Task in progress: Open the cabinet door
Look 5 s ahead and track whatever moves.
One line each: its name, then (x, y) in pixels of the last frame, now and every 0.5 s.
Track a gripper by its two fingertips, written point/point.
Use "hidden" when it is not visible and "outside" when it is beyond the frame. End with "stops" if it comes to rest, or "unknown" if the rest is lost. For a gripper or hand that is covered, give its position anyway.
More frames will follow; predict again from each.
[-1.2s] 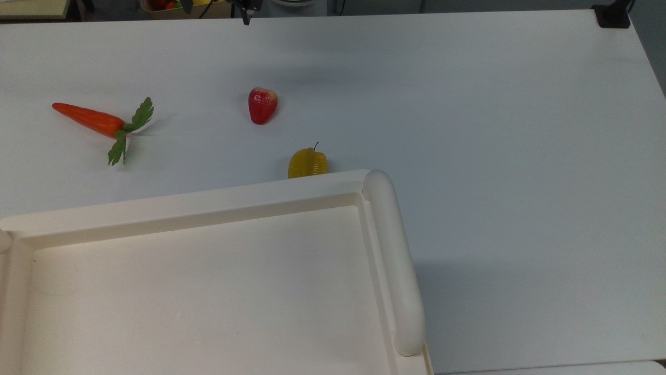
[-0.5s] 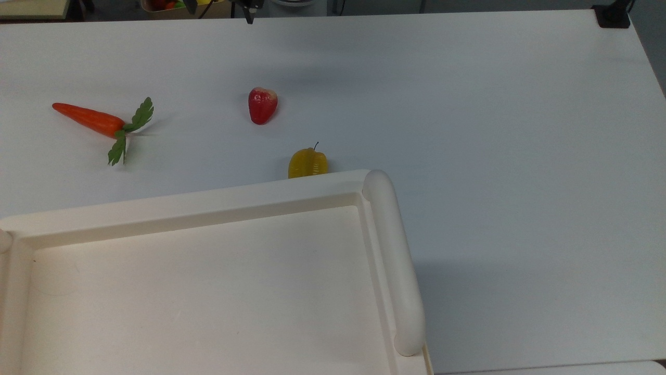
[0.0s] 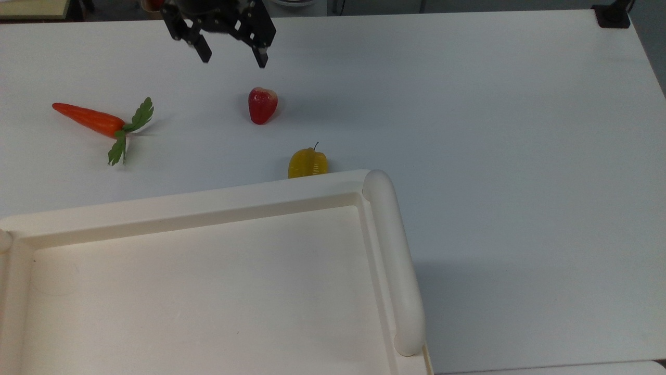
white cabinet door: hidden hidden hidden hidden hidden hidden hidden hidden (213, 191) (173, 155) (128, 143)
gripper: (214, 59)/(265, 63) (249, 127)/(305, 128) (264, 187)/(330, 187) (266, 215)/(325, 215) (281, 218)/(339, 217) (305, 219)/(349, 218) (320, 221)/(333, 221) (314, 198)/(327, 198) (289, 142)/(300, 141) (219, 58)/(226, 58) outside

